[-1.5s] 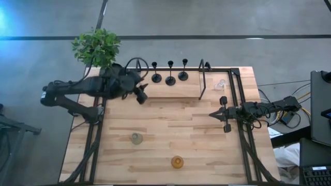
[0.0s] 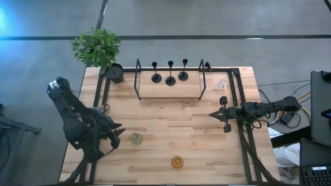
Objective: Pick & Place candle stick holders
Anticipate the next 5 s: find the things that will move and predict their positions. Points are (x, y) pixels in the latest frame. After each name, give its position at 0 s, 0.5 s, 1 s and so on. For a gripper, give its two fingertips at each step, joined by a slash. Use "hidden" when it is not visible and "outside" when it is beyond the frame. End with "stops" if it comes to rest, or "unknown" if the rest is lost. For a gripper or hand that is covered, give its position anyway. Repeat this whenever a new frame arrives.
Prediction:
green glass candlestick holder: (137, 138) (137, 138) (137, 138) (137, 138) (137, 138) (137, 138) (137, 138) (137, 138) (137, 135) (137, 132) (138, 126)
robot's left gripper: (122, 126)/(125, 130) (125, 139)/(127, 143) (125, 140)/(128, 145) (128, 138)/(131, 145) (132, 135)/(134, 142) (135, 135)/(137, 142) (137, 133)/(138, 140) (137, 134)/(138, 139) (138, 132)/(139, 136) (137, 128)/(138, 133) (138, 122)/(140, 126)

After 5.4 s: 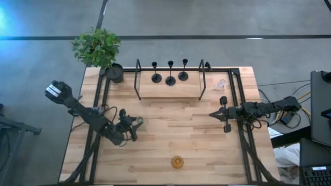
green glass candlestick holder: (141, 123) (151, 120) (154, 102) (154, 93) (154, 89) (158, 90) (164, 89) (165, 88) (162, 88) (158, 87) (155, 87)
robot's left gripper: (141, 118)/(144, 122) (153, 115)/(156, 119) (158, 97)/(162, 100) (155, 88)/(159, 90) (152, 84)/(156, 85) (156, 86)/(161, 87) (167, 85)/(171, 86) (163, 85)/(167, 85) (160, 84)/(164, 84) (154, 84)/(158, 83) (152, 84)/(155, 84)

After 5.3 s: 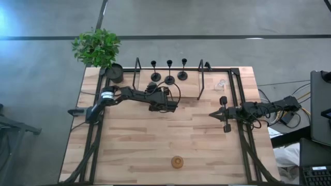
robot's left gripper: (150, 86)/(154, 85) (148, 84)/(152, 83) (146, 85)/(150, 84) (146, 85)/(150, 84) (146, 85)/(150, 84) (145, 84)/(149, 82) (145, 83)/(150, 81) (144, 83)/(151, 81) (145, 81)/(153, 80) (144, 80)/(151, 79) (148, 77)/(155, 77)

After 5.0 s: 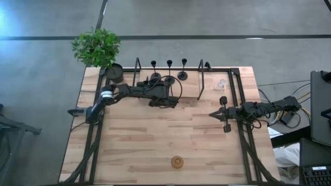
robot's left gripper: (148, 77)/(155, 77) (159, 78)/(168, 80) (166, 97)/(173, 103) (155, 129)/(160, 137) (158, 146)/(158, 155) (156, 147)/(155, 155) (161, 150)/(160, 158) (166, 156)/(164, 164) (177, 158)/(174, 165) (180, 158)/(177, 166) (181, 161)/(178, 168)

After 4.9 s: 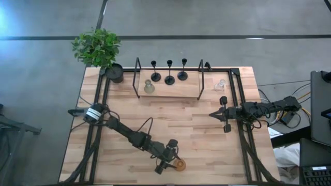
amber glass candlestick holder: (179, 165) (181, 165) (182, 166) (183, 164) (181, 142) (177, 115) (173, 98) (170, 89) stops
robot's left gripper: (181, 161)/(178, 168) (186, 165)/(182, 172) (186, 168)/(183, 172) (188, 163)/(186, 168) (188, 138)/(189, 143) (176, 109)/(180, 112) (173, 87)/(177, 89) (169, 83)/(173, 84) (166, 83)/(170, 84) (168, 85)/(172, 86) (168, 84)/(172, 86)

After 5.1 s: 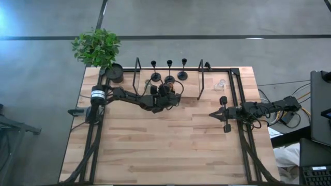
robot's left gripper: (168, 84)/(172, 85) (168, 84)/(172, 85) (167, 84)/(172, 85) (166, 83)/(172, 85) (165, 83)/(173, 85) (165, 85)/(174, 88) (165, 100)/(173, 105) (152, 116)/(155, 122) (142, 122)/(142, 124) (138, 127)/(138, 127) (138, 127)/(138, 127)

